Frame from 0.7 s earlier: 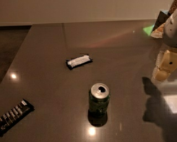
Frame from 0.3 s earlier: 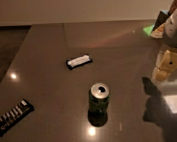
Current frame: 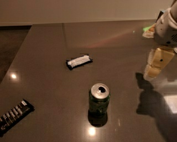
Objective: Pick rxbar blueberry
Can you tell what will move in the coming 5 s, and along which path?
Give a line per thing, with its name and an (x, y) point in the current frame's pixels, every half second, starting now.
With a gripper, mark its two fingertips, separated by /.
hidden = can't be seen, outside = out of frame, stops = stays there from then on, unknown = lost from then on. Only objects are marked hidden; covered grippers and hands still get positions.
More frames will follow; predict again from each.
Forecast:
blue and white snack bar: (79, 62) (79, 62) (79, 62) (79, 62) (79, 62) (79, 62) (79, 62) (79, 61) (79, 61) (80, 60) (82, 58)
robot gripper: (147, 79)/(143, 35) (133, 74)/(128, 35) (119, 71)/(112, 37) (106, 70)/(98, 39) (98, 70)/(89, 42) (92, 71)/(81, 45) (90, 72)/(79, 46) (88, 70)/(78, 49) (85, 66)/(79, 53) (84, 63)/(80, 55) (86, 60)/(82, 53)

